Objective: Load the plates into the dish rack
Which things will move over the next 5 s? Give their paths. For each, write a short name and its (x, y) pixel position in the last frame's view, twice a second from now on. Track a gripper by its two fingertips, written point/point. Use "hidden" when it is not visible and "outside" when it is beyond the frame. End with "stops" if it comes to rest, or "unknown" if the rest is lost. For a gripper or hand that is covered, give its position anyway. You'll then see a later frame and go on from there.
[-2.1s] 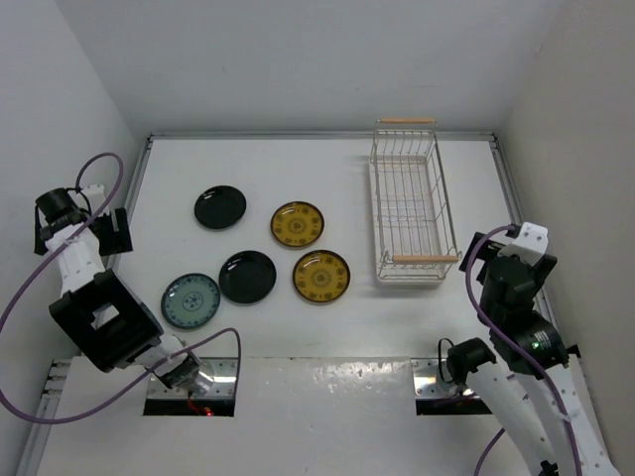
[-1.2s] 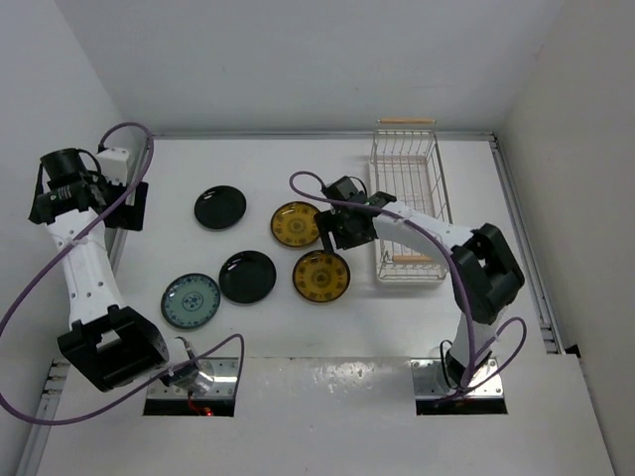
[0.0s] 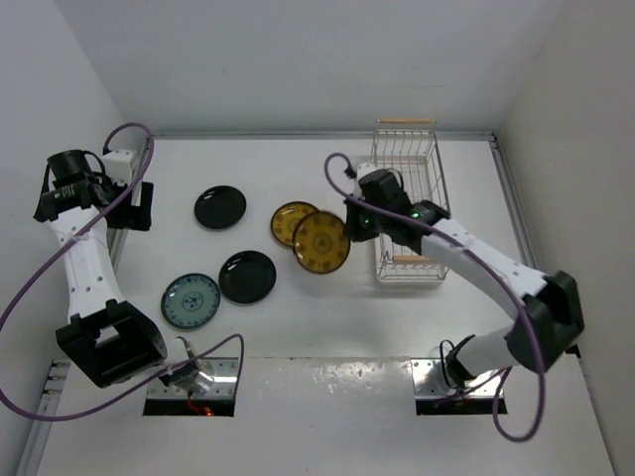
yellow patterned plate: (321, 242) hidden hidden hidden hidden hidden hidden (437, 230) stops
yellow patterned plate: (297, 224) (297, 224) (297, 224) (297, 224) (297, 224) (297, 224) (297, 224) (295, 222) (291, 218) (282, 216) (277, 214)
robot's left gripper: (112, 217)/(150, 222) (116, 217)/(154, 222) (119, 216)/(156, 221) (119, 216)/(157, 221) (120, 216)/(157, 222) (120, 216)/(157, 222) (120, 217)/(157, 222) (130, 221)/(164, 226) (142, 243)/(174, 248) stops
robot's right gripper: (346, 230)/(347, 230) (471, 162)/(472, 162) (471, 193)/(473, 192) (455, 210)/(456, 210) (450, 225)/(451, 225) (440, 232)/(447, 231) (425, 213)/(458, 206) (334, 206)/(363, 200) (318, 232)/(331, 234) (311, 221)/(321, 225) (300, 214)/(310, 220)

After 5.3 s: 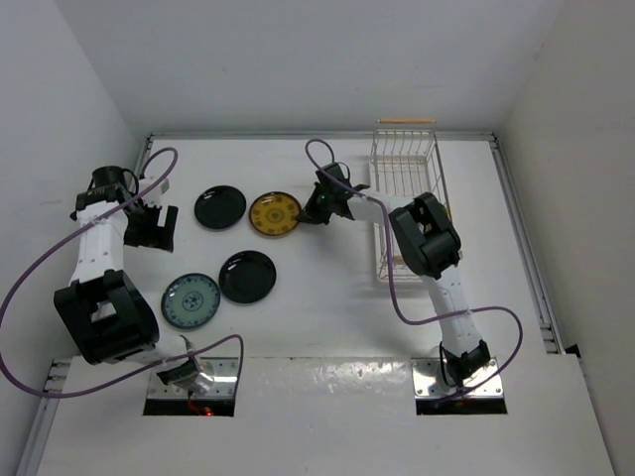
yellow patterned plate: (275, 213) (348, 168) hidden hidden hidden hidden (423, 231) (423, 231) hidden hidden (423, 231)
blue-green patterned plate: (190, 300) (190, 300) (190, 300) (190, 300) (190, 300) (190, 300) (190, 300) (190, 300) (181, 296) (176, 296) (176, 296)
robot's left gripper: (141, 244)/(172, 249) (148, 242)/(179, 247) (161, 238)/(191, 245) (164, 238)/(193, 245) (163, 238)/(192, 246) (163, 237)/(192, 245) (163, 237)/(192, 245) (181, 284)/(205, 297) (166, 291)/(192, 302) (174, 299)/(174, 299) (162, 282)/(177, 286)
robot's right gripper: (300, 219)/(300, 220) (348, 162)/(349, 162) (457, 181)/(458, 181) (449, 207)/(450, 207) (441, 225)/(442, 225) (436, 231)/(437, 230) (422, 234)/(444, 229) (409, 201)/(443, 195) (396, 210)/(428, 201) (392, 214)/(424, 204) (388, 216)/(419, 204)

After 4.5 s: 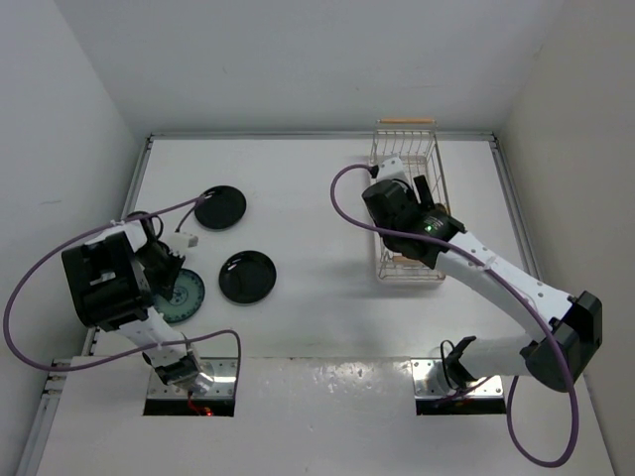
blue-green patterned plate: (176, 296) (176, 296) (176, 296) (179, 286) (234, 224) (267, 232) hidden hidden hidden hidden hidden
robot's left gripper: (172, 299)/(174, 299) (165, 285)/(178, 289) (145, 301)/(164, 302) (157, 287)/(157, 287) (204, 203)/(204, 203) (246, 215)/(246, 215) (209, 195)/(233, 212) (181, 194)/(211, 204) stops
robot's right gripper: (393, 214)/(424, 204) (388, 216)/(420, 204) (388, 217)/(418, 204) (381, 220)/(411, 206) (319, 224)/(347, 206) (284, 232)/(295, 222) (345, 198)/(347, 198) (441, 199)/(443, 199) (428, 220)/(430, 220) (423, 232)/(425, 232) (417, 231)/(434, 229)

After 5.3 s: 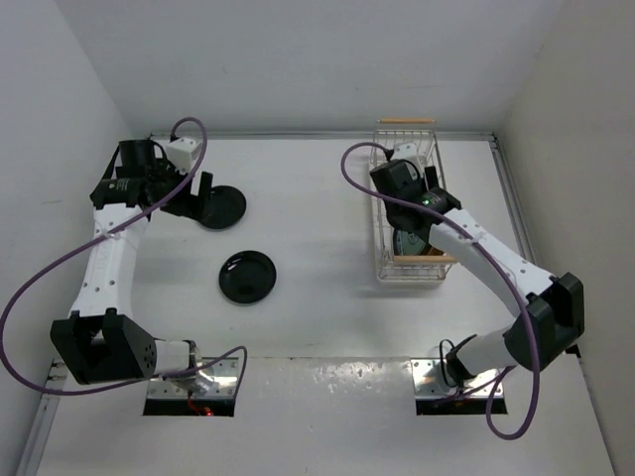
black plate: (247, 277) (247, 277) (252, 287) (272, 246) (287, 239) hidden hidden hidden hidden (403, 232) (403, 232)
robot's left gripper: (183, 200)/(213, 210) (219, 253)/(241, 264) (236, 276)/(236, 276) (250, 230)/(250, 230) (271, 224)/(271, 224) (234, 196)/(256, 215) (186, 206)/(216, 215) (183, 207)/(213, 214) (182, 207)/(212, 213) (185, 208)/(214, 215) (188, 210)/(214, 213)
robot's right gripper: (405, 205)/(434, 199) (386, 194)/(421, 185) (397, 205)/(433, 198) (339, 232)/(368, 215) (300, 244)/(309, 237) (337, 215)/(339, 214) (423, 196)/(426, 196) (417, 219)/(420, 220) (412, 236)/(415, 236) (395, 218)/(428, 214) (390, 192)/(427, 186)

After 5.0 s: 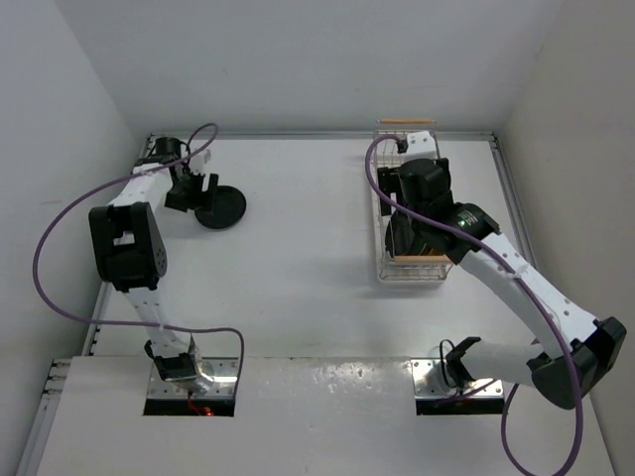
black plate: (220, 207) (231, 215) (258, 227) (292, 233) (319, 221) (389, 192) hidden hidden hidden hidden (394, 232)
robot's left gripper: (188, 210)/(214, 213) (203, 207)/(208, 207) (244, 203)/(244, 203) (276, 209)/(276, 209) (264, 194)/(277, 214) (212, 182)/(241, 195) (202, 189)/(233, 200) (201, 189)/(232, 200) (200, 188)/(231, 199) (200, 190)/(231, 201) (195, 202)/(226, 213)
robot's right gripper: (390, 193)/(427, 186) (390, 203)/(427, 196) (335, 227)/(365, 211) (309, 221)/(313, 219) (328, 213)/(329, 212) (422, 192)/(424, 192) (417, 209)/(419, 209) (411, 223)/(412, 223) (403, 227)/(408, 227) (396, 210)/(419, 207) (455, 224)/(498, 237)

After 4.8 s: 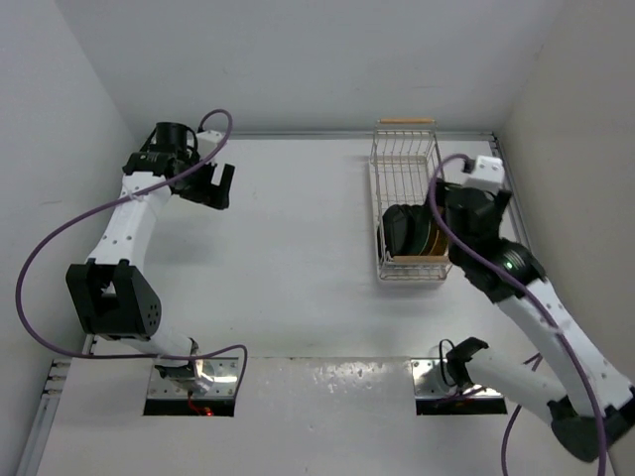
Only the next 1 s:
robot's left gripper: (197, 194)/(228, 204) (192, 222)/(223, 232) (190, 233)/(222, 243)
robot's right gripper: (432, 200)/(476, 207) (480, 267)/(521, 288) (488, 274)/(526, 299)

